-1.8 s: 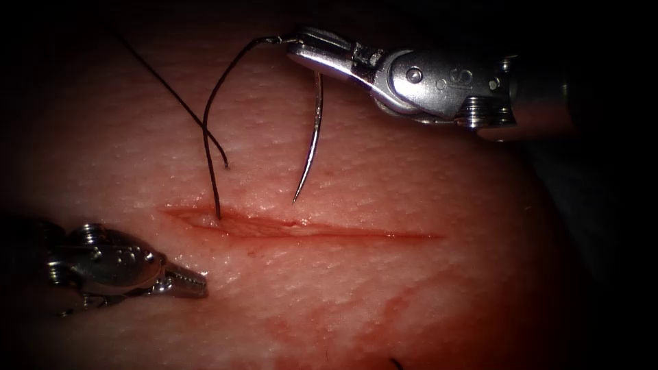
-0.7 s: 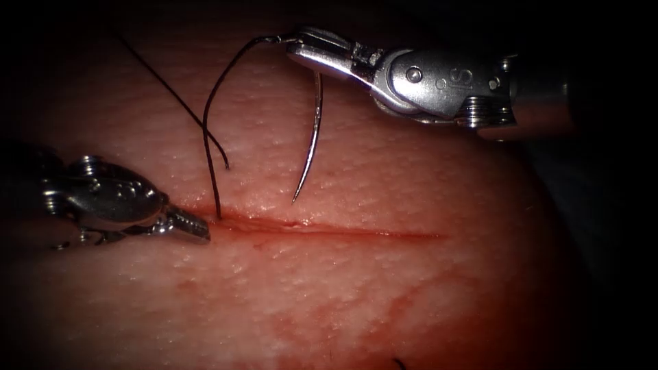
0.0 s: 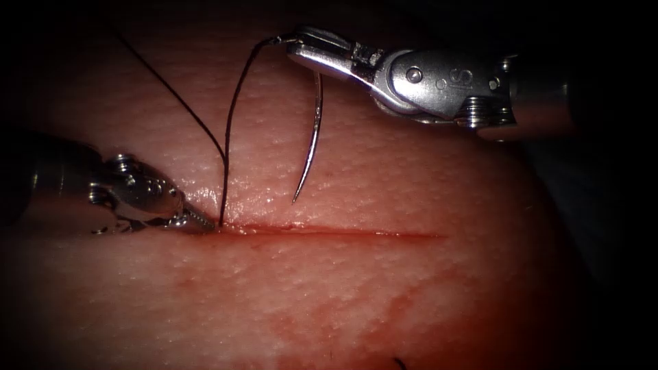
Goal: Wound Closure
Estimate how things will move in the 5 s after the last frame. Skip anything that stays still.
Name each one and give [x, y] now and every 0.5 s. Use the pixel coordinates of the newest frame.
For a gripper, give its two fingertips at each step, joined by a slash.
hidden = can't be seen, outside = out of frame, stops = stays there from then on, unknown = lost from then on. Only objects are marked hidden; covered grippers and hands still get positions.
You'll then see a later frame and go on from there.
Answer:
curved suture needle: [315, 111] [313, 116] [301, 124] [262, 139] [231, 149] [219, 162] [212, 177] [209, 189] [213, 192] [218, 186] [221, 180]
black suture thread: [210, 117] [207, 119] [188, 108] [167, 111] [159, 119] [154, 116] [149, 110] [154, 118] [167, 131] [167, 124] [167, 117]
left gripper: [217, 224]/[213, 230] [211, 221]/[203, 236] [200, 205]/[197, 242] [197, 200]/[194, 243] [197, 202]/[190, 243] [191, 187]/[186, 242] [185, 167]/[181, 239] [167, 164]/[170, 255] [150, 196]/[162, 284] [164, 241]/[172, 293] [175, 279]/[181, 301]
right gripper: [295, 32]/[288, 49] [294, 35]/[285, 54] [280, 45]/[272, 63] [237, 65]/[230, 84] [200, 82]/[195, 103] [191, 104]/[186, 125] [187, 127]/[181, 147] [188, 144]/[181, 163] [194, 143]/[187, 162] [201, 132]/[193, 149] [207, 119]/[199, 136]

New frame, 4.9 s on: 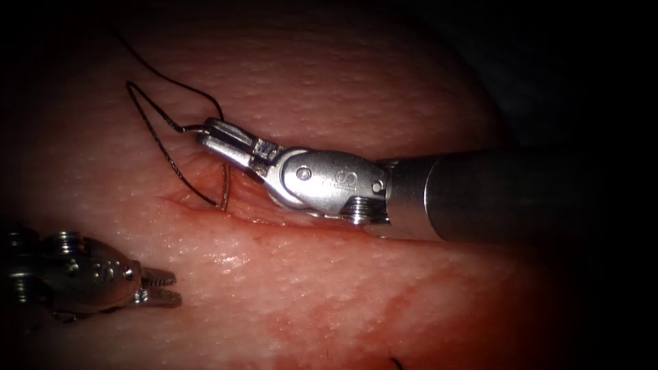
curved suture needle: [221, 182] [222, 172] [220, 171] [215, 176] [213, 178] [211, 180] [208, 182] [210, 189] [217, 195] stops
left gripper: [175, 277]/[181, 300] [178, 286]/[181, 303] [178, 289]/[180, 304] [176, 290]/[179, 305] [175, 290]/[178, 306] [174, 292]/[177, 308] [173, 294]/[176, 310] [171, 293]/[174, 309] [169, 291]/[172, 307] [167, 290]/[170, 306] [161, 286]/[165, 304]
right gripper: [207, 122]/[198, 139] [207, 107]/[199, 123] [206, 95]/[197, 109] [204, 90]/[194, 105] [203, 93]/[192, 107] [199, 101]/[190, 113] [194, 111]/[187, 120] [165, 147]/[160, 154] [133, 195]/[129, 200] [153, 149]/[148, 153] [170, 153]/[161, 175]

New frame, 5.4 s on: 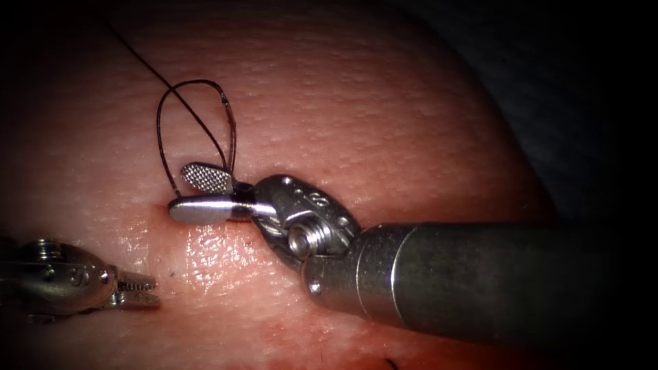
curved suture needle: [221, 195] [222, 195] [222, 195] [223, 194] [216, 195] [210, 206] [205, 219] [207, 231] [185, 252] [173, 271] [172, 279]
black suture thread: [175, 120] [176, 120] [176, 120] [176, 120] [173, 118] [168, 124] [164, 132] [168, 137] [168, 137] [171, 142] [172, 147]
left gripper: [155, 282]/[160, 302] [154, 282]/[159, 302] [155, 281]/[160, 302] [156, 281]/[161, 302] [155, 283]/[161, 304] [154, 288]/[160, 308] [152, 293]/[159, 312] [152, 294]/[159, 313] [152, 294]/[159, 313] [152, 295]/[159, 313] [152, 300]/[159, 318]
right gripper: [182, 170]/[170, 210] [229, 154]/[215, 196] [227, 101]/[206, 140] [214, 113]/[205, 129] [205, 113]/[197, 126] [196, 126]/[189, 136] [187, 144]/[181, 150] [197, 160]/[193, 164] [183, 185]/[179, 190] [168, 220]/[163, 225] [169, 233]/[166, 238]

